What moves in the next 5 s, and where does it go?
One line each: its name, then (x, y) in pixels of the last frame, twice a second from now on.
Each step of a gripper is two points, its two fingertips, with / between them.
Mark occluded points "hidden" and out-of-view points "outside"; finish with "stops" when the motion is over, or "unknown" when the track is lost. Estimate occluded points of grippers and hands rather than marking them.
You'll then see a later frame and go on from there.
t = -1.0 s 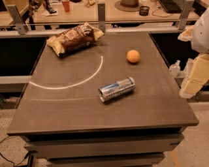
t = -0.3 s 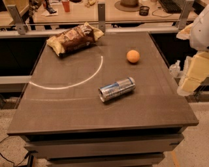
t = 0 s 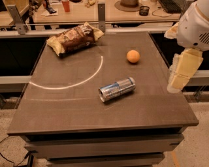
silver and blue drink can: (117, 89) (117, 89) (117, 89) (117, 89) (117, 89) (117, 89) (117, 89) (116, 88) (115, 85) (119, 74) (126, 66)
robot gripper: (172, 90)/(166, 36) (154, 96)/(145, 44) (139, 107)/(127, 58) (131, 107)/(118, 60) (123, 107)/(108, 62) (122, 107)/(106, 66) (122, 105)/(107, 70) (119, 99)/(109, 77) (115, 93)/(109, 79) (117, 82)/(113, 68) (122, 72)/(122, 60)

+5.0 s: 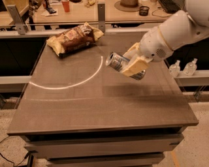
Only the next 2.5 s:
silver and blue drink can: (126, 66) (125, 65) (125, 66) (126, 70) (128, 76) (129, 76)
robot gripper: (122, 72)/(122, 60) (121, 71)/(123, 60) (121, 72)/(124, 63) (123, 76)/(125, 66) (124, 80)/(126, 71) (125, 81)/(128, 72)

